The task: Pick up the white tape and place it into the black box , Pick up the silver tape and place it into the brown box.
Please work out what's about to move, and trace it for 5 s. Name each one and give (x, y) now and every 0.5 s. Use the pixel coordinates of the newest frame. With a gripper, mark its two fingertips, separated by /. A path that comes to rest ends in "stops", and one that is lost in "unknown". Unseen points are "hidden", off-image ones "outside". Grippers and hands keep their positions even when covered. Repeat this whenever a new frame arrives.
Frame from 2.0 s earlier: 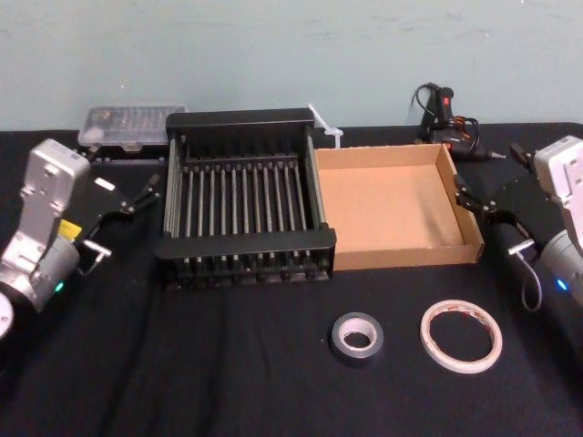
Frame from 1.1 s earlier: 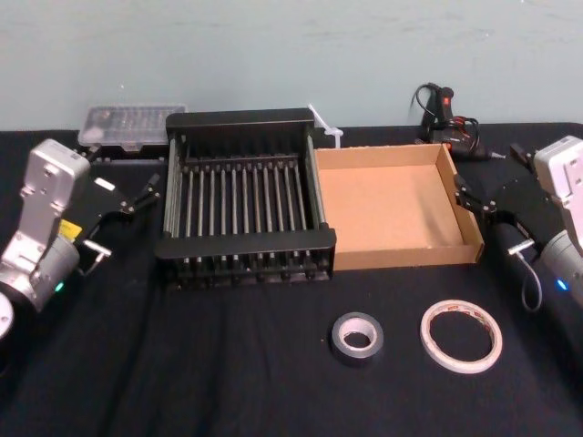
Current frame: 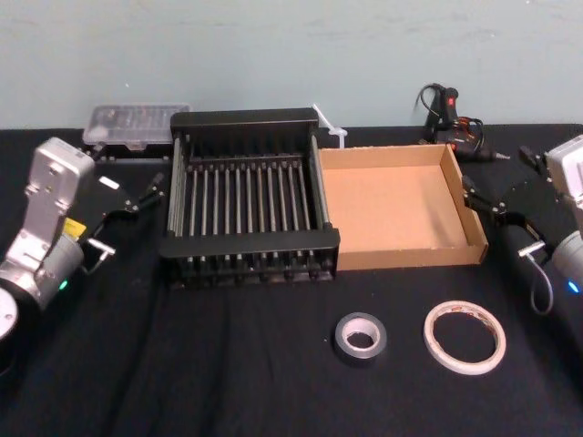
robot's right gripper: (470, 178)/(524, 153) (482, 187)/(537, 161) (492, 222)/(545, 194) (484, 272)/(533, 243) (475, 303)/(519, 275) (466, 313)/(509, 287) (464, 318)/(507, 292) (461, 324)/(504, 298) (461, 324)/(503, 298) (461, 324)/(504, 298) (464, 321)/(499, 300)

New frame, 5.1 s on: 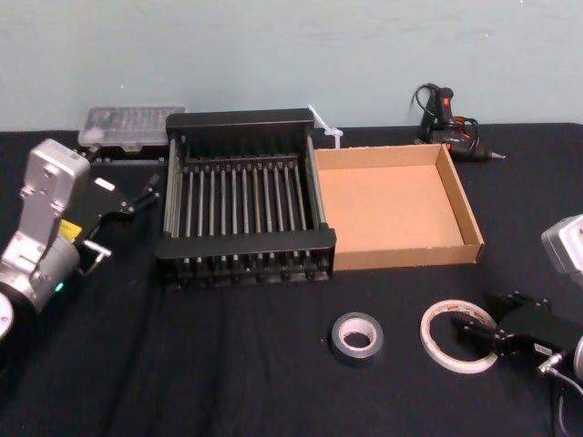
white tape roll: (462, 337) (462, 337) (458, 334) (457, 327) (456, 297) (443, 253) (414, 220) (376, 199) (336, 188) (309, 182) (291, 178)
robot's right gripper: (466, 320)/(497, 301) (478, 314)/(488, 308) (482, 313)/(487, 310) (481, 309)/(486, 306) (479, 277)/(484, 274) (467, 234)/(472, 232) (437, 196)/(442, 193) (398, 179)/(403, 176) (357, 163)/(361, 160) (328, 159)/(333, 155) (310, 156)/(315, 152)

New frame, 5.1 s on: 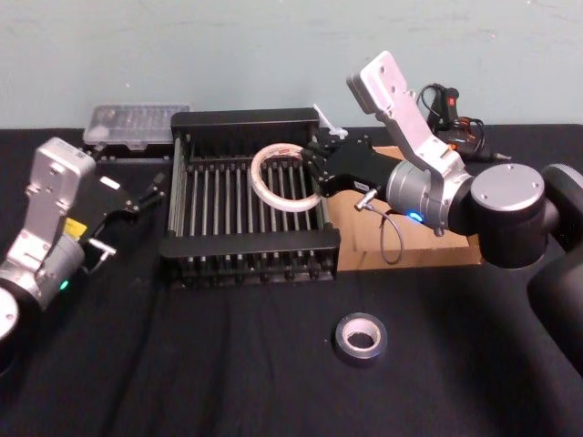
white tape roll: (287, 178) (284, 174) (273, 210) (271, 219) stops
robot's right gripper: (308, 154)/(312, 150) (307, 151)/(312, 147) (301, 154)/(315, 144) (292, 162)/(323, 137) (288, 166)/(328, 134) (302, 155)/(344, 124) (343, 166)/(385, 132) (376, 227)/(418, 191) (384, 276)/(424, 241) (370, 305)/(407, 269) (366, 323)/(401, 285)

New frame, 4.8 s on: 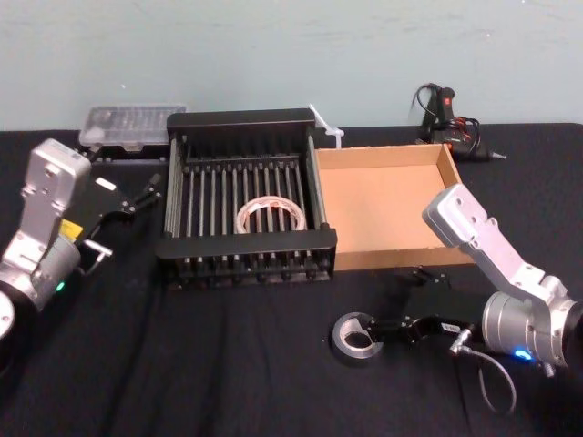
silver tape roll: (358, 339) (358, 339) (358, 339) (358, 339) (364, 335) (371, 331) (373, 330) (372, 320) (382, 278) (399, 225) (404, 207)
robot's right gripper: (367, 318)/(403, 281) (364, 329)/(399, 290) (363, 330)/(398, 294) (363, 330)/(398, 294) (365, 327)/(395, 297) (374, 319)/(388, 304) (380, 315)/(386, 309) (378, 313)/(384, 306) (392, 267)/(399, 262) (413, 213)/(421, 209) (419, 196)/(427, 193)

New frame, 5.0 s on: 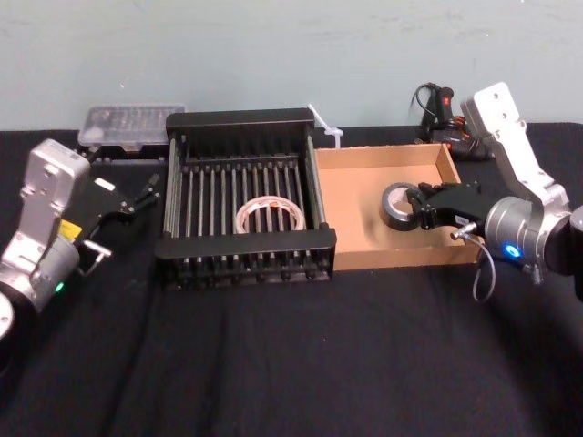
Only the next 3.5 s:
silver tape roll: (404, 207) (405, 199) (404, 210) (402, 220) (406, 221) stops
robot's right gripper: (419, 196)/(427, 193) (420, 190)/(428, 187) (415, 192)/(431, 186) (403, 196)/(441, 182) (411, 179)/(459, 161) (439, 176)/(493, 154) (458, 201)/(513, 181) (457, 201)/(512, 181)

